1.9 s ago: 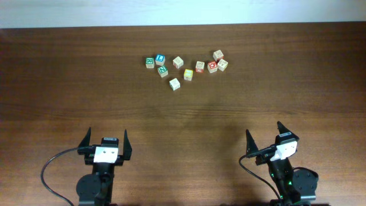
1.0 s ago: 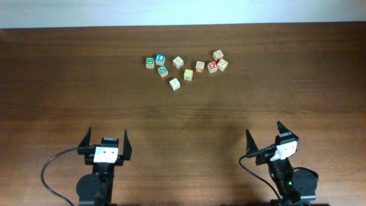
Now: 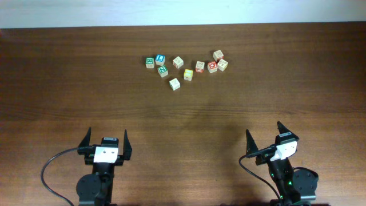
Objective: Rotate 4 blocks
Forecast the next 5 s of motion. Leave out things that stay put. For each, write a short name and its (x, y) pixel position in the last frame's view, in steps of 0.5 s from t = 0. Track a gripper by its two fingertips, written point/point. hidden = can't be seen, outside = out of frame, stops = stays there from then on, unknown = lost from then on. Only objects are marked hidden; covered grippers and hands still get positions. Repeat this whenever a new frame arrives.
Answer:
robot's left gripper: (92, 128)/(124, 131) (92, 128)/(124, 131) (92, 128)/(124, 131) (92, 128)/(125, 130) (87, 119)/(121, 122) (86, 86)/(121, 94) (99, 61)/(129, 66) (106, 65)/(135, 69) stops
robot's right gripper: (248, 130)/(277, 122) (248, 130)/(277, 122) (248, 130)/(277, 122) (250, 127)/(279, 119) (255, 121)/(287, 113) (250, 85)/(280, 75) (235, 54)/(259, 50) (220, 41)/(244, 50) (213, 55)/(229, 64) (219, 66)/(227, 69) (219, 61)/(230, 60)

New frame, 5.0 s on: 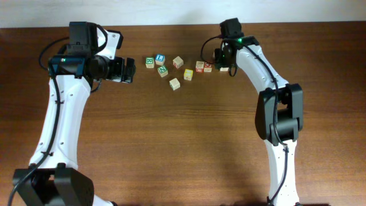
cream picture block: (224, 67) (224, 77) (223, 104) (220, 113) stops
white picture block: (174, 84) (174, 84) (174, 84) (174, 84) (174, 84) (176, 85) (193, 97) (206, 108) (208, 112) stops
robot's right gripper: (219, 61)/(230, 60) (221, 68)/(226, 68) (219, 103)/(224, 103) (215, 108)/(226, 108) (167, 73)/(181, 75) (168, 83)/(176, 79) (190, 101)/(196, 100) (202, 108)/(212, 108) (182, 63)/(195, 63) (185, 75)/(194, 77) (191, 75)/(196, 75)

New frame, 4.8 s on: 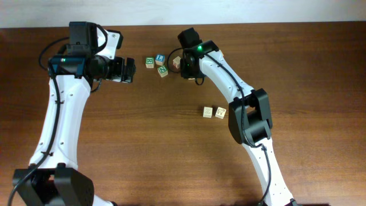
cream picture block: (220, 113) (220, 113) (220, 113) (220, 113) (220, 113) (217, 113) (211, 112) (205, 112) stops
white picture block: (208, 112) (208, 112) (208, 112) (208, 112) (208, 112) (206, 112) (201, 112) (197, 113) stops
yellow-faced block: (192, 75) (192, 90) (192, 106) (192, 111) (192, 111) (191, 111) (189, 111) stops
robot's right gripper: (187, 73)/(195, 73) (192, 101)/(199, 101) (183, 105)/(197, 104) (224, 74)/(239, 75) (231, 118)/(233, 118) (227, 113)/(227, 113) (217, 111)/(217, 111) (212, 109)/(212, 109) (184, 98)/(184, 98) (187, 103)/(187, 103) (187, 105)/(188, 105)

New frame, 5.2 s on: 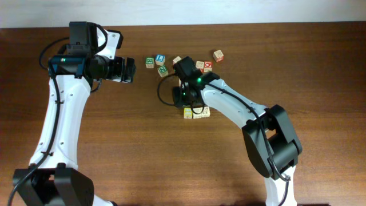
robot's left gripper: (106, 65)/(135, 69) (106, 65)/(135, 69) (106, 65)/(135, 69) (106, 65)/(135, 69) (106, 65)/(135, 69) (107, 65)/(135, 69) (106, 65)/(135, 69) (106, 65)/(135, 69) (106, 65)/(135, 69) (112, 65)/(140, 70) (163, 90)/(175, 89)
robot's right gripper: (179, 100)/(181, 100) (177, 114)/(178, 114) (181, 114)/(182, 114) (175, 100)/(176, 100) (181, 104)/(182, 103) (184, 107)/(185, 107) (173, 107)/(177, 106) (178, 111)/(181, 110) (178, 107)/(181, 106) (231, 68)/(238, 67) (244, 101)/(247, 101)

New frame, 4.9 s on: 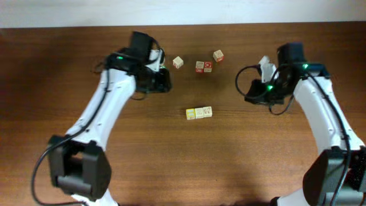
cream picture block: (208, 112) (207, 112) (204, 113) (200, 115) stops
white picture block: (199, 113) (198, 113) (196, 114) (192, 115) stops
yellow-faced block: (190, 114) (190, 114) (188, 114) (183, 114) stops
robot's left gripper: (158, 86)/(170, 85) (168, 104)/(172, 103) (168, 103)/(172, 102) (169, 106)/(169, 106) (177, 110)/(177, 110) (179, 111)/(179, 111) (181, 109)/(181, 109) (177, 109)/(177, 109) (177, 113)/(177, 113) (180, 113)/(180, 113) (180, 113)/(180, 113)
robot's right gripper: (246, 98)/(250, 98) (219, 109)/(221, 109) (207, 115)/(209, 115) (211, 118)/(212, 118) (210, 117)/(211, 117) (205, 117)/(206, 117) stops

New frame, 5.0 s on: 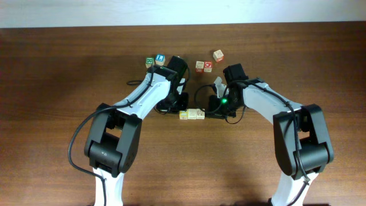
cream picture block: (201, 114) (198, 113) (195, 111) (193, 110) hidden (181, 105) stops
white picture block: (192, 114) (189, 113) (187, 112) (185, 111) (181, 110) stops
robot's left gripper: (180, 113)/(180, 113) (178, 112)/(178, 112) (176, 112)/(176, 112) (173, 112)/(173, 112) (176, 113)/(176, 113) (170, 110)/(170, 110) (145, 102)/(145, 102) (145, 97)/(145, 97) (91, 62)/(128, 68) stops
robot's right gripper: (206, 115)/(206, 115) (203, 113)/(203, 113) (200, 112)/(200, 112) (196, 109)/(196, 109) (185, 106)/(185, 106) (182, 107)/(182, 107) (177, 104)/(180, 104) (173, 91)/(182, 90) (219, 71)/(255, 62) (250, 88)/(291, 77) (276, 75)/(316, 69)

